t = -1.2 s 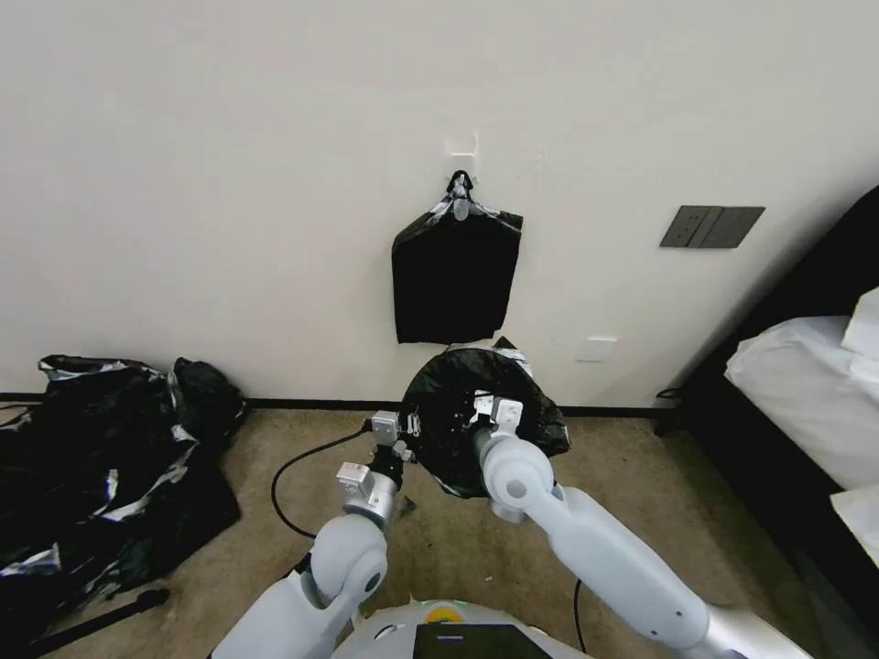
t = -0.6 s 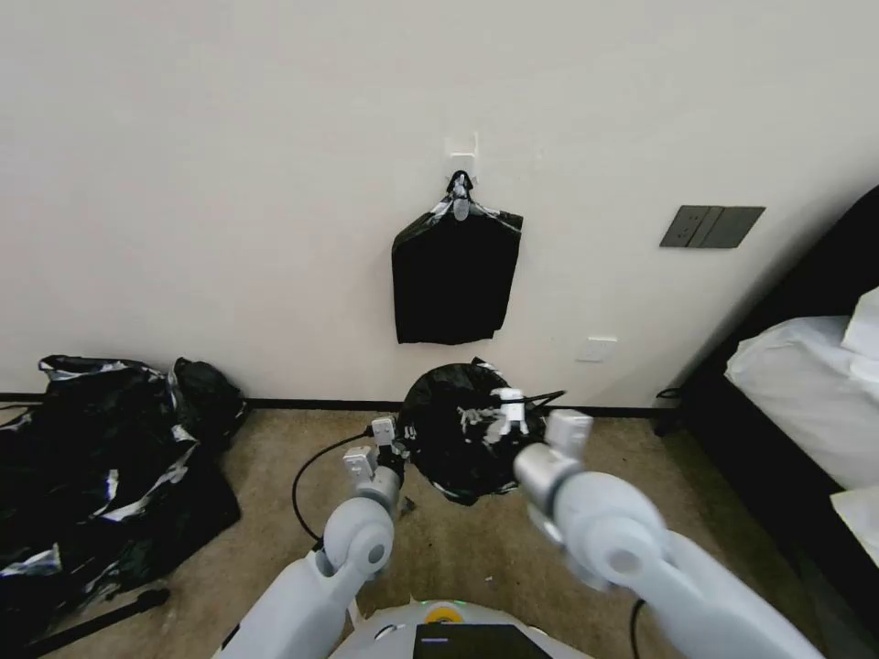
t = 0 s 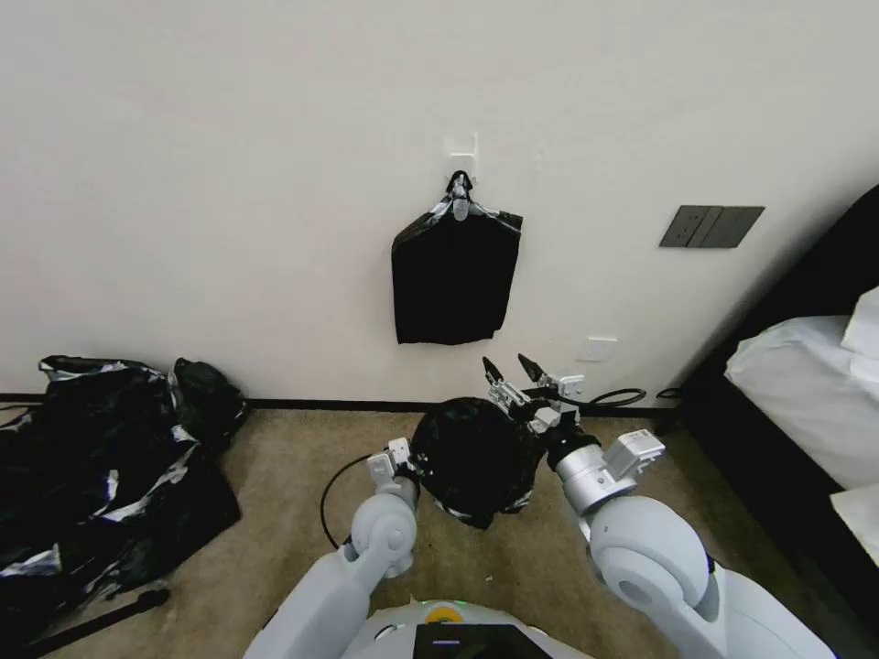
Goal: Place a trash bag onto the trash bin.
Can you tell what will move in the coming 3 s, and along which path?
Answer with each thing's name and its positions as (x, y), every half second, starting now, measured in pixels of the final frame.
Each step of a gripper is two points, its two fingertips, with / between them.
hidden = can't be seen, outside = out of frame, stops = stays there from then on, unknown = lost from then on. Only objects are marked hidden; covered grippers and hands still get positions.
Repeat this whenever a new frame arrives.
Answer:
robot's left gripper: (423, 452)/(423, 452) (427, 463)/(427, 463) (416, 464)/(432, 459) (383, 441)/(422, 434) (287, 410)/(335, 417) (251, 458)/(308, 460) (275, 457)/(331, 457)
robot's right gripper: (522, 356)/(486, 359) (531, 358)/(481, 361) (533, 360)/(484, 361) (547, 358)/(497, 358) (599, 416)/(549, 419) (632, 460)/(575, 458) (626, 456)/(570, 453)

